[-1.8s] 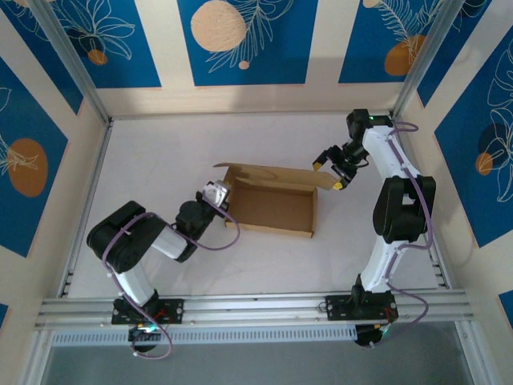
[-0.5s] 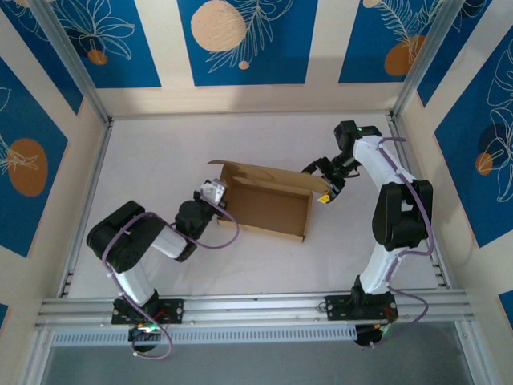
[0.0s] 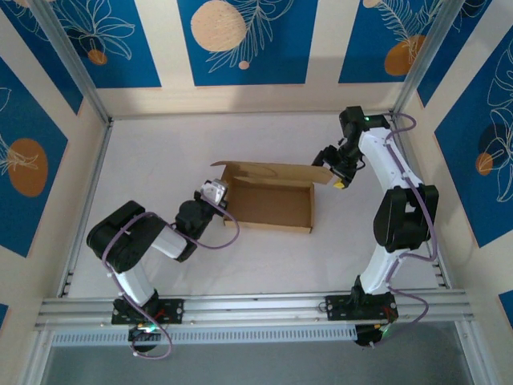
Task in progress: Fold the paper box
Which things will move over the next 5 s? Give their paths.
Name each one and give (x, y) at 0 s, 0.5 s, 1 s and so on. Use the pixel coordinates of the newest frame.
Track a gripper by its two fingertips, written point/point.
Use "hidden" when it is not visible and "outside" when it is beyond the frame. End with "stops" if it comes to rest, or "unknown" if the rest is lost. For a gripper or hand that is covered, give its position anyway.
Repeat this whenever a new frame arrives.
brown cardboard box: (269, 195) (262, 192) (255, 188) (255, 187) (260, 188) (265, 189) (270, 188) (269, 191) (266, 193) stops
robot's left gripper: (224, 181)/(224, 181) (223, 180)/(223, 180) (219, 180)/(219, 180) (218, 183)/(218, 183) (216, 178)/(231, 186) (214, 171)/(233, 183) (196, 156)/(213, 160) (203, 159)/(219, 151) (209, 183)/(225, 170) (211, 179)/(226, 167) (212, 186)/(225, 175)
robot's right gripper: (316, 173)/(333, 184) (307, 171)/(322, 178) (294, 163)/(304, 177) (281, 167)/(289, 178) (293, 169)/(300, 181) (305, 162)/(313, 176) (309, 160)/(317, 173) (308, 163)/(316, 176) (305, 167)/(315, 181) (302, 166)/(319, 176) (303, 175)/(320, 183)

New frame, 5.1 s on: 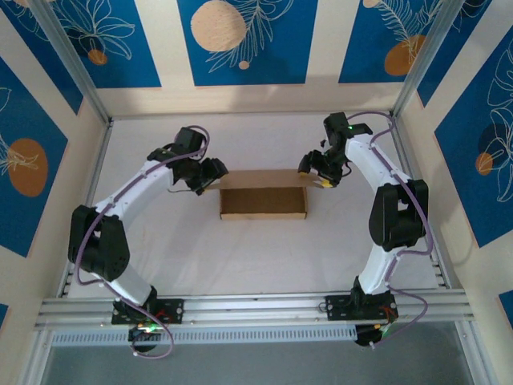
robot's left gripper: (212, 186)/(225, 176) (211, 187)/(224, 177) (211, 184)/(224, 174) (210, 183)/(223, 173) (210, 181)/(223, 171) (212, 178)/(225, 169) (214, 177)/(226, 168) (215, 171)/(228, 161) stops
robot's right gripper: (303, 175)/(321, 183) (309, 163)/(331, 171) (295, 174)/(315, 183) (291, 173)/(306, 187) (289, 169)/(305, 183) (295, 172)/(316, 179) (294, 170)/(320, 176) (296, 171)/(322, 178) (305, 168)/(325, 186) (308, 161)/(332, 176) (295, 176)/(319, 188)

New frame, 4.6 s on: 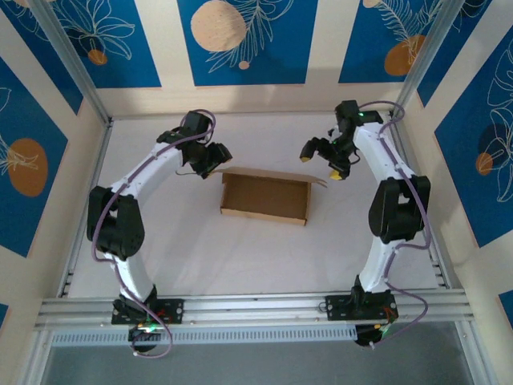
brown cardboard box: (266, 195) (266, 195) (267, 195) (267, 196) (266, 195) (264, 195) (256, 194) (257, 191) (259, 183) (256, 184) (259, 193)
robot's right gripper: (304, 162)/(329, 175) (294, 177)/(319, 189) (307, 174)/(330, 188) (301, 182)/(321, 200) (301, 179)/(325, 193) (299, 181)/(324, 191) (286, 174)/(306, 190) (282, 172)/(301, 190) (266, 150)/(279, 173) (266, 160)/(282, 180) (281, 168)/(297, 188)

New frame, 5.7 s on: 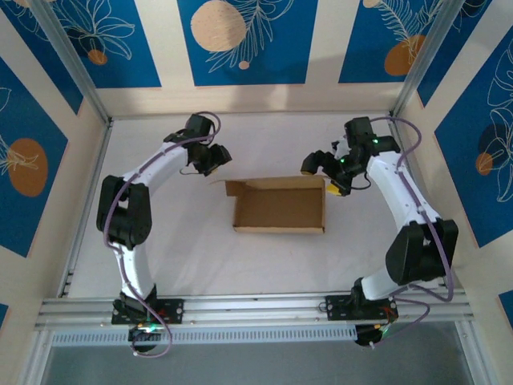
brown cardboard box: (278, 204) (274, 208) (267, 208) (260, 207) (258, 204) (259, 207) (257, 208) (253, 206) (234, 216) (220, 218) (220, 216)
robot's left gripper: (218, 169)/(229, 162) (209, 147)/(225, 144) (264, 165)/(267, 192) (264, 178)/(264, 179) (264, 175)/(264, 175) (263, 175)/(263, 176) (260, 178)/(260, 179) (257, 181)/(257, 182) (263, 173)/(264, 186) (261, 170)/(263, 182) (232, 151)/(241, 173)
robot's right gripper: (304, 173)/(326, 188) (308, 175)/(326, 189) (303, 171)/(319, 187) (298, 170)/(316, 189) (320, 164)/(334, 183) (297, 174)/(310, 194) (289, 172)/(297, 190) (290, 176)/(294, 187) (285, 179)/(288, 186) (295, 168)/(303, 176) (270, 188)/(282, 175)

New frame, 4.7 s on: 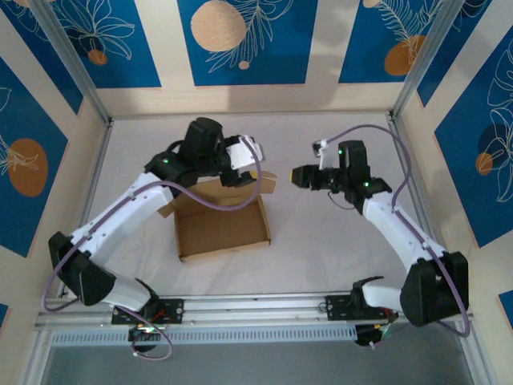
brown cardboard box: (220, 216) (218, 216) (216, 215) (216, 209) (222, 205) (225, 203) (231, 205) (230, 206) (231, 204) stops
robot's left gripper: (249, 149)/(256, 172) (233, 160)/(241, 177) (241, 170)/(241, 171) (240, 170)/(240, 170) (244, 165)/(244, 165) (246, 160)/(246, 161) (252, 162)/(252, 162) (255, 164)/(255, 164) (257, 161)/(257, 161) stops
robot's right gripper: (290, 174)/(299, 173) (265, 192)/(274, 179) (259, 186)/(260, 185) (246, 186)/(248, 183) (242, 177)/(245, 174) (258, 167)/(267, 160) (272, 172)/(282, 160) (278, 168)/(283, 156) (274, 165)/(275, 165) stops

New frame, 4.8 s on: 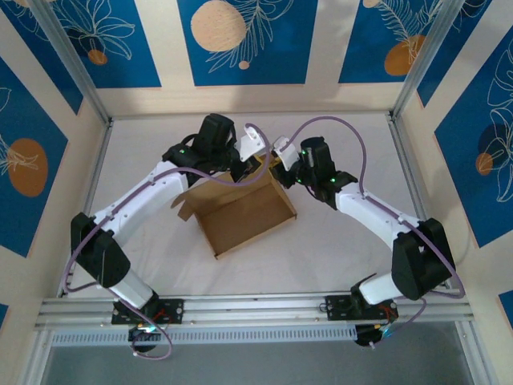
brown cardboard box: (235, 205) (232, 207) (233, 201) (235, 192) (237, 184) (235, 180) (239, 176) (244, 179) (245, 185) (245, 189) (246, 192)
robot's left gripper: (262, 162)/(262, 163) (260, 162)/(260, 162) (220, 134)/(239, 158) (184, 151)/(204, 169) (172, 149)/(189, 163) (189, 160)/(189, 160) (197, 167)/(198, 167) (201, 167)/(201, 167) (205, 174)/(205, 174) (204, 175)/(205, 176) (208, 178)/(208, 178)
robot's right gripper: (270, 167)/(273, 163) (271, 166)/(271, 166) (280, 168)/(281, 167) (284, 166)/(284, 165) (284, 165)/(284, 165) (283, 166)/(284, 165) (286, 152)/(286, 151) (288, 160)/(289, 160) (290, 164)/(291, 164) (291, 169)/(291, 170) (293, 174)/(294, 174)

